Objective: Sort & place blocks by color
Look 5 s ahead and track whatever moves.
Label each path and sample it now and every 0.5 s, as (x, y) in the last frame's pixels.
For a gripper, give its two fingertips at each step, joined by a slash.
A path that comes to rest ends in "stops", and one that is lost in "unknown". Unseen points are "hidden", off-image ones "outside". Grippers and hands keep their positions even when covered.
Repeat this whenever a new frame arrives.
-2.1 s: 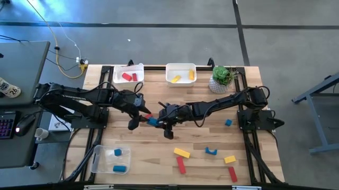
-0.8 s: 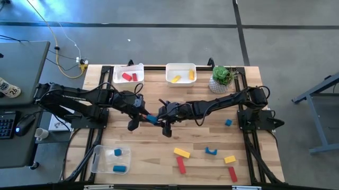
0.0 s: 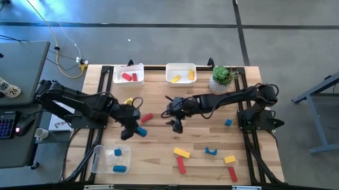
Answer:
blue cylinder block: (141, 131) (126, 147) (120, 152) (115, 158) (112, 163) stops
short yellow block: (230, 159) (230, 159) (230, 159) (230, 159) hidden hidden hidden hidden hidden hidden (191, 104)
robot's left gripper: (139, 129)/(139, 132) (124, 144)/(124, 147) (114, 151)/(114, 154) (110, 153)/(110, 157) (108, 155)/(108, 159) (111, 156)/(110, 160) (122, 160)/(120, 164) (130, 152)/(129, 156) (138, 143)/(137, 147) (145, 130)/(145, 135) (148, 116)/(149, 120)
robot's right gripper: (166, 123)/(166, 115) (183, 130)/(184, 122) (198, 140)/(199, 132) (219, 153)/(219, 145) (229, 159)/(229, 151) (229, 162)/(227, 154) (230, 163)/(229, 154) (229, 159)/(229, 157) (222, 154)/(222, 153) (203, 130)/(203, 130) (186, 100)/(186, 100)

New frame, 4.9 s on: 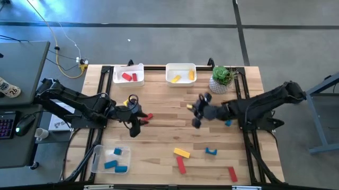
short yellow block: (192, 107) (189, 93) (187, 80) (186, 71) hidden (186, 81) stops
red block: (147, 118) (147, 118) (147, 118) (147, 118) (147, 118) (147, 118) hidden hidden hidden hidden (145, 93)
robot's left gripper: (148, 117)/(149, 122) (149, 112)/(150, 116) (148, 109)/(150, 114) (149, 106)/(150, 110) (150, 104)/(152, 109) (149, 109)/(152, 115) (148, 113)/(151, 117) (146, 116)/(149, 121) (148, 116)/(148, 118) (149, 107)/(150, 109) (140, 83)/(142, 84)
robot's right gripper: (188, 108)/(188, 107) (186, 75)/(186, 75) (182, 70)/(183, 70) (184, 72)/(185, 71) (182, 72)/(186, 69) (184, 69)/(188, 65) (185, 73)/(189, 69) (186, 75)/(190, 70) (184, 82)/(187, 77) (191, 104)/(193, 99) (198, 125)/(199, 120)

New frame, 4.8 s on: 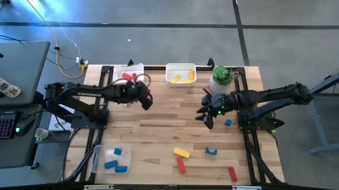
red block: (145, 93) hidden hidden hidden hidden hidden hidden hidden (136, 78) stops
blue arch block: (211, 151) (211, 151) (211, 151) (211, 151) (211, 151) hidden hidden hidden (192, 138) (180, 129) (177, 123)
robot's left gripper: (145, 93)/(147, 94) (134, 75)/(136, 76) (130, 74)/(132, 74) (130, 74)/(133, 75) (134, 74)/(137, 76) (140, 78)/(143, 80) (147, 88)/(149, 90) (151, 98)/(151, 101) (158, 110)/(157, 115) (163, 115)/(161, 120) (164, 111)/(163, 118)
robot's right gripper: (195, 118)/(196, 113) (202, 131)/(204, 126) (210, 143)/(213, 138) (215, 154)/(218, 150) (211, 158)/(213, 153) (210, 156)/(212, 150) (211, 153)/(211, 153) (204, 147)/(204, 147) (190, 142)/(190, 141) (179, 134)/(179, 134) (176, 126)/(176, 126)

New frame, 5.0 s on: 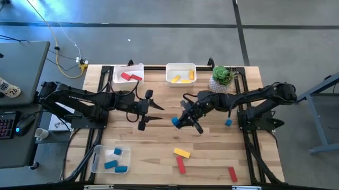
blue arch block: (177, 123) (174, 125) (172, 127) (171, 129) (171, 130) (171, 130) (171, 131) (165, 136) (152, 141) (138, 144) (127, 147)
robot's left gripper: (164, 111)/(163, 118) (164, 117)/(161, 125) (168, 123)/(165, 131) (171, 125)/(168, 132) (173, 125)/(170, 133) (172, 129)/(170, 133) (172, 128)/(170, 132) (164, 134)/(163, 138) (152, 139)/(150, 143) (140, 142)/(139, 146) (126, 144)/(125, 148)
robot's right gripper: (176, 126)/(176, 126) (174, 129)/(174, 129) (171, 132)/(171, 131) (171, 133)/(171, 133) (171, 133)/(170, 133) (171, 133)/(170, 133) (170, 133)/(168, 129) (170, 129)/(169, 126) (172, 135)/(170, 132) (172, 140)/(169, 135) (174, 141)/(173, 135)

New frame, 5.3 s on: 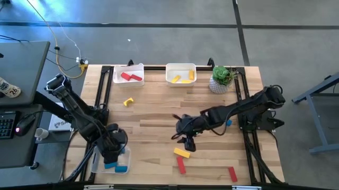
long yellow block: (182, 153) (182, 153) (182, 153) (182, 153) (182, 153) (182, 153) (182, 153) (182, 152) (183, 149) (181, 146) (176, 144)
robot's left gripper: (120, 146)/(120, 150) (116, 149)/(116, 153) (116, 151)/(117, 154) (119, 148)/(120, 153) (120, 145)/(122, 152) (121, 145)/(122, 151) (122, 144)/(124, 150) (123, 144)/(124, 150) (124, 142)/(126, 148) (127, 146)/(128, 153) (140, 146)/(142, 152)
robot's right gripper: (177, 142)/(177, 136) (186, 147)/(186, 140) (189, 150)/(190, 144) (187, 154)/(186, 148) (187, 153)/(187, 147) (187, 154)/(187, 148) (186, 158)/(186, 152) (187, 154)/(187, 149) (189, 149)/(189, 146) (187, 149)/(188, 146) (182, 146)/(183, 143)

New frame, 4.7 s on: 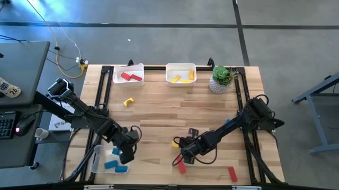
long yellow block: (180, 145) (173, 144) (167, 143) (166, 139) (163, 134) (163, 132) (163, 126) (165, 110) (167, 85) (172, 71) (175, 67)
robot's left gripper: (131, 149)/(133, 155) (146, 143)/(148, 148) (156, 137)/(157, 142) (158, 134)/(159, 139) (159, 133)/(160, 136) (160, 133)/(160, 134) (161, 127)/(162, 128) (164, 113)/(164, 114) (164, 88)/(165, 89) (168, 71)/(168, 72) (172, 68)/(173, 69)
robot's right gripper: (184, 148)/(185, 145) (179, 146)/(179, 143) (172, 144)/(172, 140) (169, 140)/(170, 137) (168, 136)/(168, 132) (168, 135)/(168, 130) (167, 129)/(167, 122) (171, 125)/(173, 117) (171, 129)/(174, 122) (171, 130)/(174, 123) (174, 130)/(177, 123)

